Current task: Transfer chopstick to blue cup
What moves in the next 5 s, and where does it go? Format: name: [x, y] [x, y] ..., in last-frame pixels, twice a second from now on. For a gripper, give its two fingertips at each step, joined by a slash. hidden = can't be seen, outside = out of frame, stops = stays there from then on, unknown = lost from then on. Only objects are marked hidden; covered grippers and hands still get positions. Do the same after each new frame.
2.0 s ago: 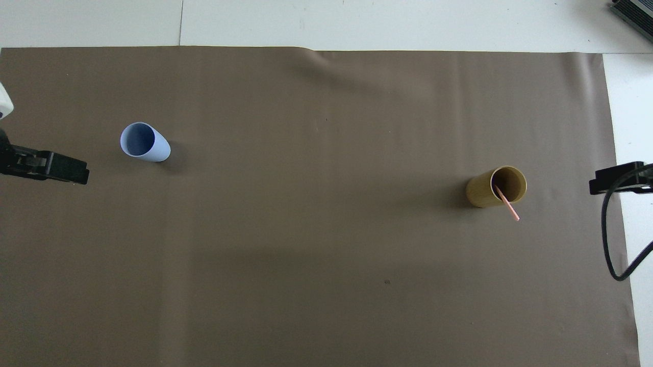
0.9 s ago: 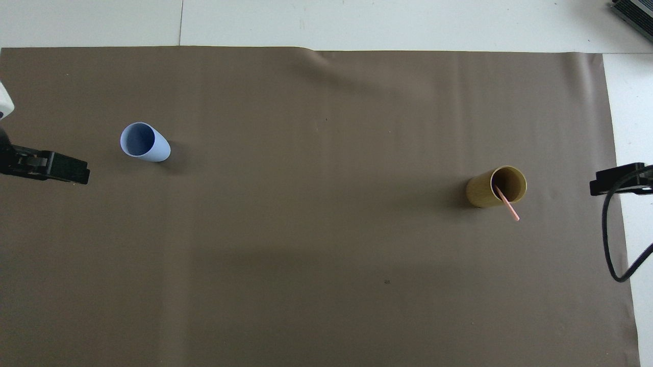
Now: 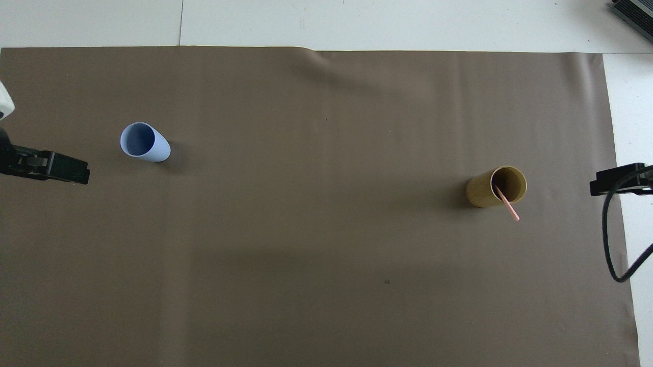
robot's left gripper: [82, 176]/[18, 169] [83, 176]/[19, 169] [83, 176]/[19, 169] [83, 170]/[19, 162] [70, 142]/[5, 136] [66, 121]/[11, 114] [94, 118]/[48, 113] [123, 135]/[83, 131] [128, 139]/[109, 137] [121, 137]/[119, 137] [118, 135]/[115, 135]

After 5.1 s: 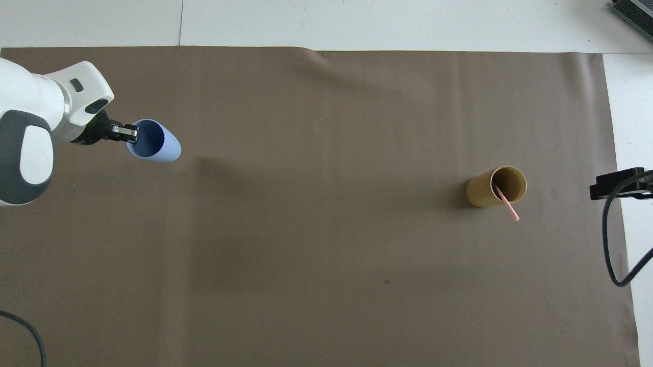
blue cup: [153, 141] [259, 169] [323, 218] [335, 231] [334, 235] stops
robot's left gripper: [139, 137]/[137, 137] [242, 166]/[240, 166] [306, 215]/[304, 215] [318, 228]/[316, 227] [320, 230]/[313, 229] [333, 225]/[293, 223] [271, 204]/[225, 201] [186, 168]/[134, 161] [106, 169]/[44, 166] [96, 190]/[32, 187] [94, 190]/[30, 188]
robot's right gripper: outside/[596, 193] outside/[595, 195] outside/[602, 200] outside/[594, 189] [645, 198]/[586, 194] [585, 216]/[537, 205] [541, 212]/[501, 196] [531, 220]/[493, 203] [517, 219]/[504, 214] [513, 216]/[510, 214] [535, 220]/[531, 218]

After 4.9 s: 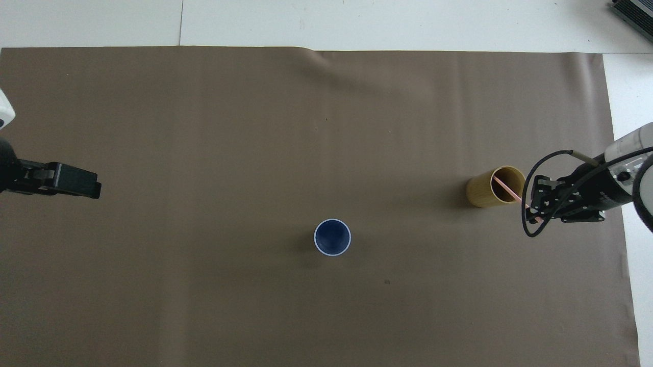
pink chopstick: [513, 195] [522, 213] [450, 221] [365, 242] [333, 252] [326, 253] [326, 248] [317, 252] stops
robot's right gripper: [529, 218]/[525, 216] [537, 236]/[533, 233] [452, 239]/[448, 235] [359, 253]/[356, 249] [323, 267]/[320, 263] [321, 261]/[319, 257] [321, 260]/[318, 254] [347, 258]/[324, 220] [425, 209]/[384, 187] [526, 193]/[479, 182] [602, 189]/[552, 179]

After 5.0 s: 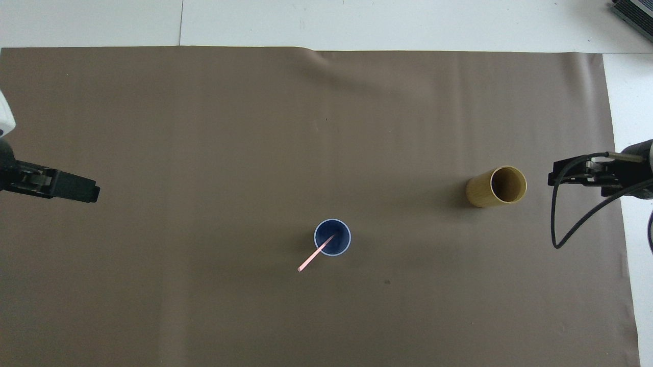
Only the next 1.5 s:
robot's right gripper: [601, 190]/[551, 180] outside/[601, 173] [652, 187]/[589, 180] [649, 194]/[587, 186]

